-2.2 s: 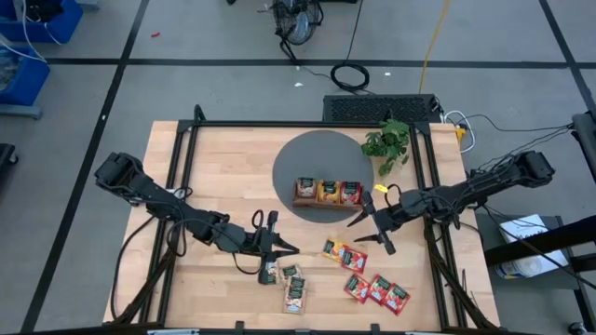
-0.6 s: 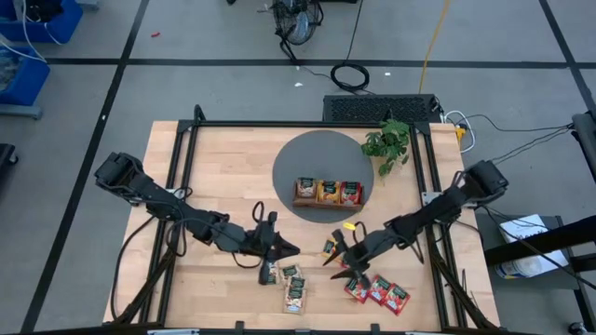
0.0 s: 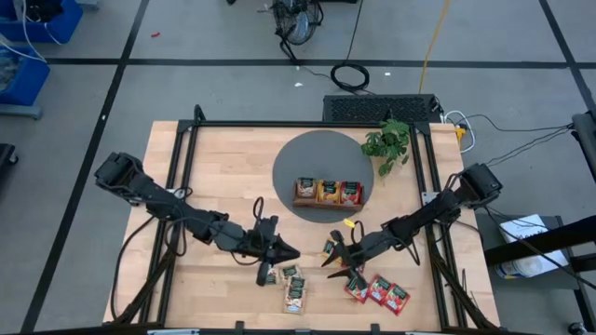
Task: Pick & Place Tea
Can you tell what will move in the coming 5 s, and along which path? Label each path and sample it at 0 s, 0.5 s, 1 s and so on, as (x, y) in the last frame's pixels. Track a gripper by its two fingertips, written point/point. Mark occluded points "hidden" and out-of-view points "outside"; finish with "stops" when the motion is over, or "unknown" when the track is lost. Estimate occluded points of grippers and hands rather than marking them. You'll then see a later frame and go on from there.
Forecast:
beige tea packet: (296, 288) (296, 288) (296, 288) (296, 288) (296, 288) (297, 287) (299, 285) (304, 282) (307, 280) (309, 274) (308, 234)
robot's left gripper: (302, 256)/(301, 257) (296, 271)/(295, 273) (285, 299)/(284, 300) (286, 300)/(286, 302) (292, 297)/(292, 299) (294, 299)/(294, 300) (293, 302)/(293, 303) (298, 296)/(298, 296) stops
robot's right gripper: (325, 277)/(320, 267) (327, 281)/(323, 271) (320, 285)/(317, 276) (314, 286)/(311, 275) (313, 284)/(310, 274) (314, 288)/(312, 277) (313, 288)/(311, 278) (311, 285)/(309, 275) (314, 285)/(312, 280) (313, 278)/(313, 278) (316, 237)/(316, 237)

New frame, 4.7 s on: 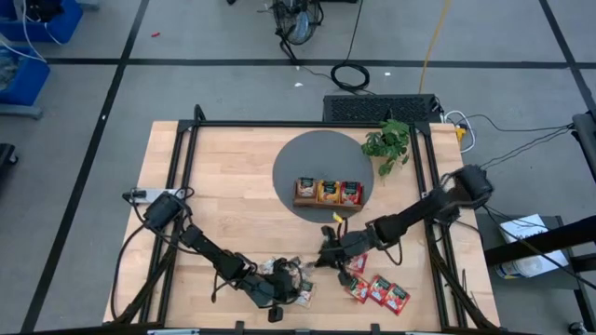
beige tea packet: (310, 266) (306, 213) (305, 189) stops
robot's left gripper: (301, 294)/(301, 296) (304, 297)/(303, 299) (304, 298)/(303, 300) (305, 295)/(304, 298) (305, 295)/(304, 298) (304, 295)/(304, 297) (305, 296)/(305, 298) (306, 298)/(306, 300) (306, 298)/(305, 300) (312, 290)/(312, 293) (322, 285)/(322, 287)
robot's right gripper: (313, 267)/(313, 267) (313, 217)/(313, 217) (310, 191)/(310, 191) (310, 190)/(310, 190) (309, 185)/(309, 178) (298, 178)/(299, 170) (311, 209)/(311, 208) (342, 273)/(342, 273) (340, 263)/(340, 263) (357, 291)/(357, 291) (363, 291)/(363, 291)

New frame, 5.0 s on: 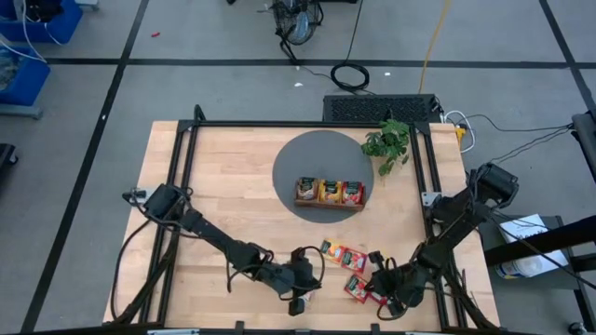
red tea packet: (358, 288) (350, 289) (344, 286) (338, 282) (334, 280) (333, 275) (332, 274) stops
robot's left gripper: (322, 285)/(322, 287) (323, 287)/(324, 289) (323, 284)/(324, 286) (326, 278)/(326, 281) (326, 277)/(326, 279) (322, 277)/(323, 279) (322, 275)/(323, 280) (317, 269)/(320, 281) stops
robot's right gripper: (363, 291)/(363, 291) (350, 286)/(350, 286) (342, 290)/(342, 290) (350, 292)/(350, 292) (348, 295)/(348, 295) (340, 287)/(340, 287) (342, 292)/(342, 292) (335, 282)/(335, 282) (334, 281)/(334, 281) (336, 276)/(336, 276) (334, 272)/(334, 272)

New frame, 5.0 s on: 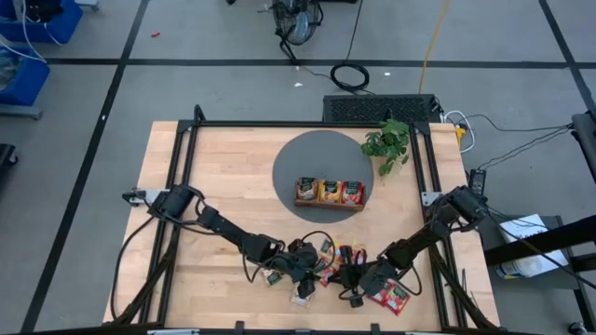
red tea packet: (329, 274) (329, 273) (329, 272) (332, 270) (336, 267) (339, 265) (339, 264) (341, 263) (347, 251) (350, 214) (352, 192)
robot's left gripper: (318, 267)/(321, 279) (320, 264)/(321, 270) (325, 268)/(325, 268) (323, 271)/(323, 272) (330, 269)/(330, 269) (331, 267)/(331, 267) (332, 266)/(332, 266) (333, 265)/(333, 267) (319, 270)/(319, 278) (309, 275)/(309, 277) (307, 269)/(307, 271)
robot's right gripper: (334, 272)/(334, 272) (333, 272)/(333, 272) (331, 278)/(331, 278) (348, 287)/(347, 283) (338, 271)/(337, 259) (337, 271)/(336, 260) (334, 268)/(333, 262) (334, 271)/(334, 271) (342, 251)/(342, 250) (356, 195)/(356, 195) (351, 189)/(351, 189)

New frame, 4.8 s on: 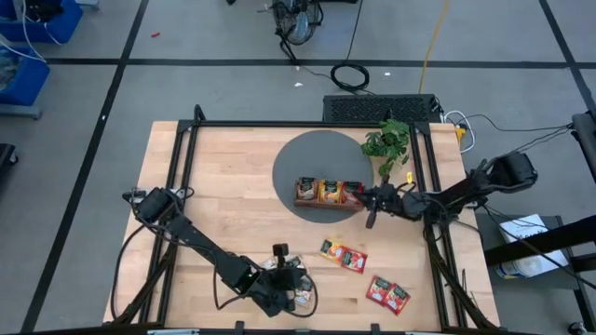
robot's right gripper: (351, 191)/(351, 191) (351, 189)/(351, 189) (351, 190)/(353, 187) (350, 189)/(354, 181) (339, 188)/(339, 188) (349, 184)/(349, 184) (354, 187)/(354, 187) (344, 214)/(344, 214) (345, 261)/(345, 261) (326, 238)/(326, 238) (323, 244)/(323, 244)

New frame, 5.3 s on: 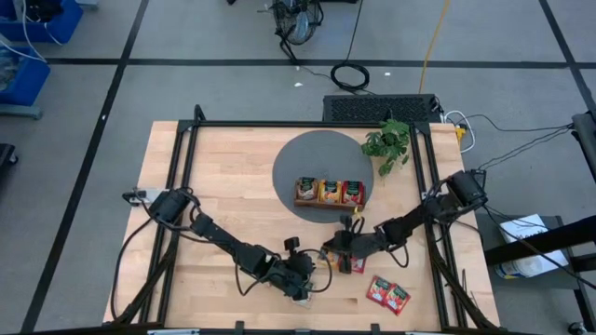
red tea packet: (352, 262) (350, 262) (350, 262) (343, 263) (342, 263) stops
robot's left gripper: (315, 264)/(316, 267) (316, 264)/(316, 267) (317, 268)/(318, 271) (316, 271)/(317, 274) (317, 270)/(317, 273) (324, 254)/(325, 257) (327, 252)/(328, 259) (329, 236)/(332, 251) (332, 242)/(332, 254) (333, 240)/(333, 251) (335, 247)/(334, 256)
robot's right gripper: (322, 245)/(322, 245) (330, 249)/(330, 249) (335, 253)/(335, 253) (339, 268)/(339, 268) (335, 273)/(335, 273) (334, 266)/(334, 266) (343, 265)/(343, 265) stops

